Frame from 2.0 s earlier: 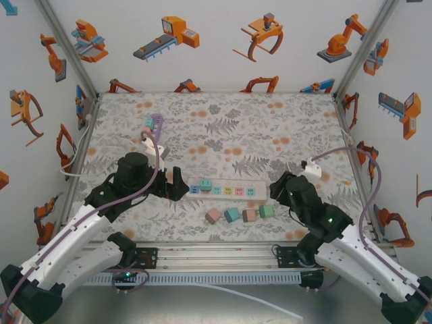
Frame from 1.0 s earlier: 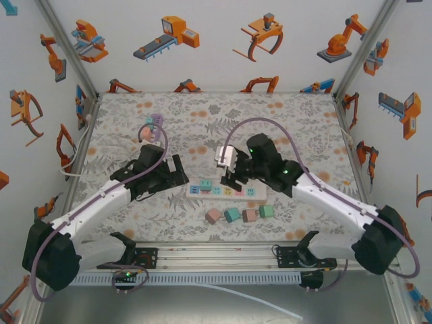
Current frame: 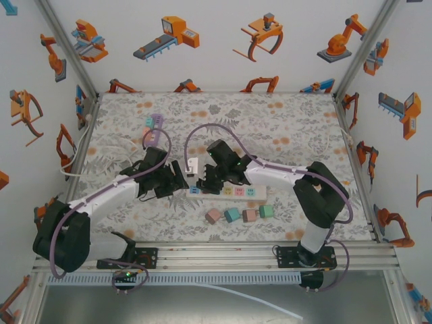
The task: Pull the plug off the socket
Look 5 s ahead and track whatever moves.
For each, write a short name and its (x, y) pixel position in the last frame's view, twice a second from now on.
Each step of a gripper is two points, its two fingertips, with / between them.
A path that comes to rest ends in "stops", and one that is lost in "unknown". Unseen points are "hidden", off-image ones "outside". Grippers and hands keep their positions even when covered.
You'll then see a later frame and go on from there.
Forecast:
teal plug: hidden hidden hidden (197, 174) (196, 164) (205, 162) (196, 207) (193, 213) stops
robot's left gripper: (171, 182)/(184, 177) (177, 184)/(186, 180) (180, 182)/(186, 179) (179, 182)/(185, 179) (172, 181)/(180, 177) (158, 170)/(170, 168) (146, 181)/(166, 187) (142, 181)/(164, 191) (137, 179)/(160, 188) (129, 150)/(156, 149) (137, 110)/(160, 107)
robot's right gripper: (195, 189)/(196, 179) (195, 188)/(195, 181) (193, 187)/(193, 179) (186, 177)/(187, 169) (188, 158)/(191, 149) (205, 150)/(211, 148) (190, 192)/(196, 191) (186, 200)/(192, 200) (188, 193)/(197, 192) (197, 162)/(208, 157) (207, 165)/(230, 150)

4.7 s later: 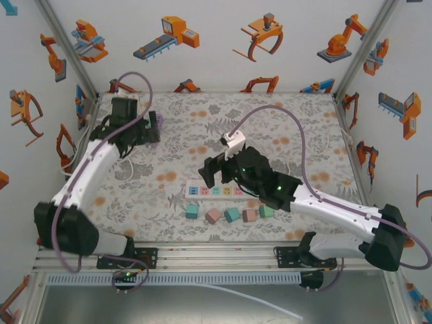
purple power strip: (154, 130) (154, 130) (163, 133) (182, 143) (210, 162) (215, 165) stops
teal plug: hidden (151, 124) hidden hidden hidden (214, 157) stops
salmon orange plug: hidden (147, 134) (155, 137) (161, 139) hidden hidden (201, 159) stops
robot's left gripper: (130, 127)/(155, 125) (143, 113)/(165, 111) (152, 125)/(162, 125) (196, 136)/(203, 142) (219, 158)/(220, 168) (222, 148)/(224, 169) (200, 117)/(217, 136) (166, 148)/(189, 141) (178, 164)/(189, 158) (183, 160)/(192, 156) (184, 161)/(193, 156)
robot's right gripper: (200, 159)/(223, 147) (216, 168)/(238, 153) (236, 171)/(259, 160) (251, 175)/(275, 166) (265, 181)/(289, 174) (261, 180)/(286, 172) (244, 165)/(270, 149) (227, 148)/(243, 126) (212, 151)/(220, 132) (209, 151)/(213, 136) (207, 153)/(209, 142)

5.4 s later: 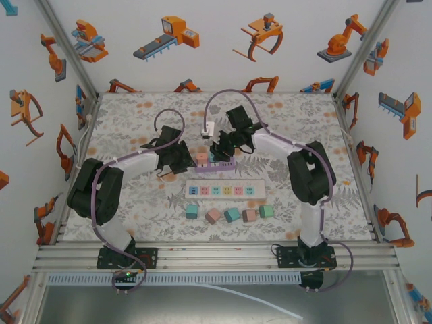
teal plug: (214, 157) (215, 158) (215, 159) (214, 158) (212, 155) (216, 144) (236, 153) (237, 183) (239, 213) (237, 229) (233, 227)
robot's left gripper: (185, 161)/(193, 156) (185, 161)/(193, 157) (186, 161)/(194, 157) (185, 161)/(193, 157) (184, 160)/(192, 156) (175, 157)/(188, 151) (167, 136)/(185, 136) (191, 163)/(197, 191) (201, 186)/(196, 217) (202, 187)/(197, 217) (203, 182)/(199, 213)
robot's right gripper: (207, 155)/(209, 145) (206, 158)/(207, 152) (206, 159)/(207, 153) (206, 161)/(207, 154) (204, 159)/(204, 152) (206, 137)/(209, 130) (237, 143)/(243, 142) (249, 191)/(255, 193) (243, 217)/(249, 219) (237, 216)/(242, 218) (232, 212)/(240, 215)

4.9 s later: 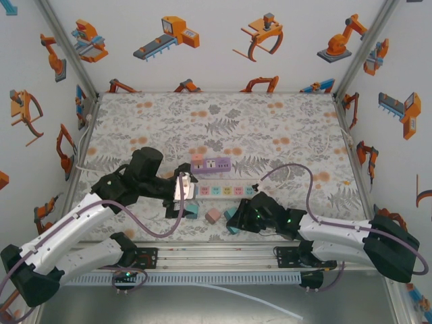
robot's left gripper: (203, 183)/(199, 213) (204, 178)/(202, 208) (202, 164)/(208, 193) (169, 144)/(191, 151) (151, 159)/(171, 146) (162, 163)/(178, 150) (170, 168)/(182, 158) (178, 166)/(188, 157) (181, 164)/(189, 159) stops
robot's right gripper: (232, 212)/(240, 215) (239, 208)/(250, 210) (243, 178)/(260, 171) (221, 171)/(233, 145) (200, 163)/(203, 137) (190, 162)/(190, 142) (188, 163)/(188, 148) (189, 161)/(189, 152) (190, 162)/(190, 155) (190, 162)/(190, 155) (189, 158)/(189, 151)

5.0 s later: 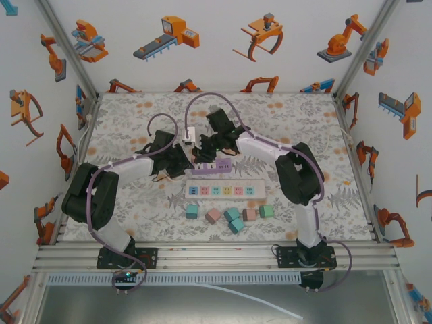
salmon orange plug: (198, 153) (199, 137) (205, 122) (219, 135) (225, 201) (218, 224) (215, 227) (211, 224) stops
robot's left gripper: (181, 164)/(189, 159) (179, 165)/(189, 160) (174, 139)/(188, 140) (175, 155)/(185, 182) (176, 191)/(174, 225) (180, 197)/(175, 228) (179, 198)/(175, 229) (181, 197)/(176, 228) (180, 196)/(177, 227) (173, 172)/(184, 199) (121, 168)/(144, 160)
robot's right gripper: (189, 158)/(189, 151) (188, 143)/(189, 135) (198, 113)/(202, 106) (227, 120)/(232, 118) (223, 186)/(229, 186) (212, 212)/(219, 212) (213, 213)/(219, 214) (206, 208)/(214, 209) (212, 201)/(224, 202) (233, 158)/(259, 151) (303, 149)/(330, 156)

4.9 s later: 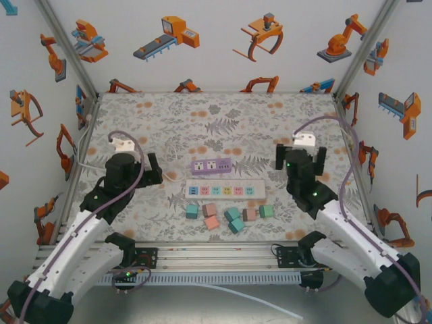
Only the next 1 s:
robot's left gripper: (132, 162)/(157, 159) (108, 168)/(132, 158) (115, 161)/(138, 157)
robot's right gripper: (287, 145)/(315, 148) (305, 159)/(328, 166) (297, 154)/(319, 160)

